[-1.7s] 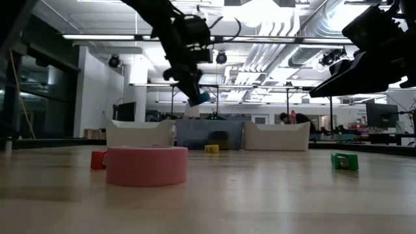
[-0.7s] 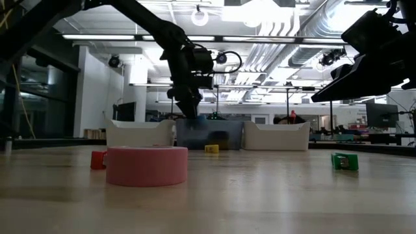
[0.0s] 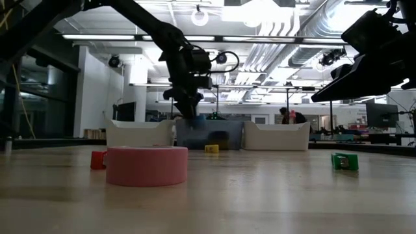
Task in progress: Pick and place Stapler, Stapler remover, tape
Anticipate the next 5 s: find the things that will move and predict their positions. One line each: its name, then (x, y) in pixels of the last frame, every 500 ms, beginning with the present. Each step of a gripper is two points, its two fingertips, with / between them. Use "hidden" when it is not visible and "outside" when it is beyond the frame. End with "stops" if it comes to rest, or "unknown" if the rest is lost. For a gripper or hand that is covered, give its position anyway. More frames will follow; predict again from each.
blue tape roll: (196, 122) (195, 132) hidden hidden hidden hidden hidden hidden hidden hidden hidden
robot's left gripper: (192, 123)/(191, 124) (193, 132)/(192, 132) (194, 133)/(193, 133) (194, 134)/(192, 134) (199, 123)/(198, 123) (190, 117)/(188, 116) (185, 89)/(182, 88) (183, 84)/(176, 81) (146, 94)/(134, 92) (113, 97)/(90, 97) (121, 98)/(92, 101)

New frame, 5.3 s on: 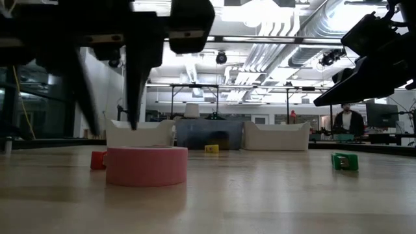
pink tape roll: (147, 166) (147, 166) (153, 166) (152, 164) (163, 149) (192, 119) (216, 95) (225, 94) (228, 104) (219, 113) (211, 120)
robot's left gripper: (132, 121)/(105, 127) (146, 122)/(121, 125) (140, 144)/(114, 148) (144, 160)/(119, 164) (125, 165)/(118, 166) (187, 100)/(183, 100) (209, 101)/(208, 102) (229, 93)/(229, 93) (232, 102)/(233, 102) (221, 105)/(223, 105) (210, 112)/(212, 111)
robot's right gripper: (320, 101)/(315, 103) (320, 102)/(315, 104) (320, 103)/(316, 104) (320, 103)/(316, 105) (321, 104)/(316, 106) (321, 104)/(316, 106) (321, 104)/(316, 106) (322, 106)/(317, 107) (322, 106)/(318, 108) (321, 102)/(317, 105) (317, 93)/(313, 98)

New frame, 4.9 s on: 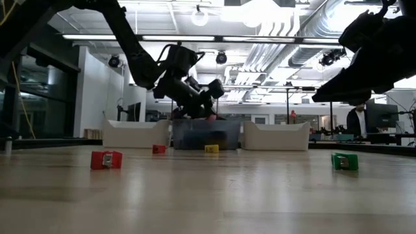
pink tape roll: (211, 120) (211, 117) (212, 115) (217, 116) (225, 118) hidden hidden hidden hidden hidden hidden
robot's left gripper: (211, 112)/(212, 112) (210, 114)/(217, 109) (211, 111)/(220, 104) (216, 110)/(226, 103) (218, 116)/(227, 112) (196, 111)/(200, 114) (179, 99)/(174, 101) (155, 89)/(148, 89) (137, 108)/(124, 109) (129, 127)/(103, 127) (139, 113)/(103, 120)

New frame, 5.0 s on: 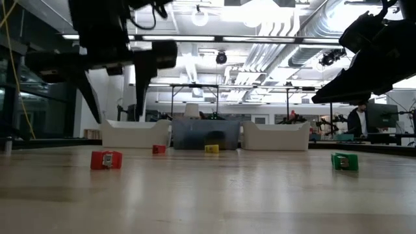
red staple remover: (106, 160) (106, 160) (106, 160) (106, 160) (103, 160) (104, 160) (122, 151) (143, 137) (147, 127) (143, 118) (140, 111)
robot's left gripper: (139, 113)/(103, 120) (135, 133)/(92, 144) (137, 147)/(94, 158) (130, 152)/(86, 160) (116, 155)/(94, 158) (109, 156)/(97, 158) (128, 149)/(119, 151) (150, 133)/(145, 134) (156, 109)/(153, 110) (158, 97)/(157, 98) (144, 109)/(145, 110)
robot's right gripper: (316, 96)/(313, 100) (316, 96)/(313, 100) (317, 97)/(313, 101) (317, 98)/(314, 101) (317, 98)/(314, 102) (317, 98)/(314, 102) (317, 98)/(314, 102) (318, 99)/(315, 103) (319, 101)/(315, 104) (318, 105)/(315, 108) (317, 104)/(314, 106)

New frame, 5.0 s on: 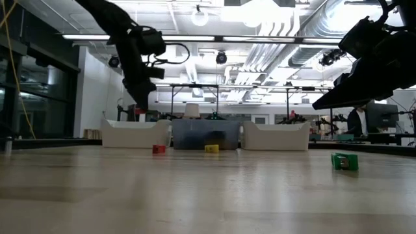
red staple remover: (140, 111) (147, 126) hidden hidden hidden hidden hidden hidden hidden hidden hidden
robot's left gripper: (144, 109)/(145, 110) (150, 122)/(151, 123) (150, 129)/(152, 130) (149, 126)/(154, 130) (156, 101)/(157, 103) (166, 70)/(163, 72) (163, 46)/(154, 49) (144, 30)/(133, 32) (138, 19)/(127, 20) (137, 21)/(127, 21) (136, 22)/(125, 23)
robot's right gripper: (317, 104)/(314, 106) (316, 102)/(313, 105) (317, 102)/(313, 105) (317, 102)/(313, 105) (344, 98)/(330, 100) (307, 59)/(303, 67) (339, 36)/(328, 49) (369, 98)/(347, 100) (363, 149)/(339, 144) (353, 150)/(315, 136) (360, 164)/(321, 151)

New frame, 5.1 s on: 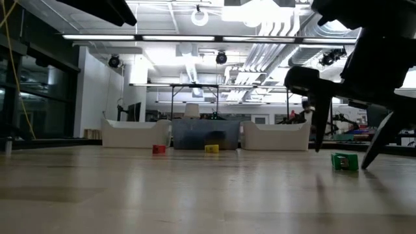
green staple remover: (344, 162) (344, 162) (343, 162) (286, 130) (218, 32) hidden hidden hidden hidden hidden hidden
robot's left gripper: (136, 22)/(125, 23) (134, 25)/(123, 26) (133, 26)/(122, 27) (133, 26)/(122, 27) outside outside outside outside outside outside outside
robot's right gripper: (358, 170)/(319, 155) (355, 170)/(323, 159) (351, 168)/(334, 163) (304, 145)/(299, 144) (216, 38)/(217, 38) outside outside outside outside outside outside

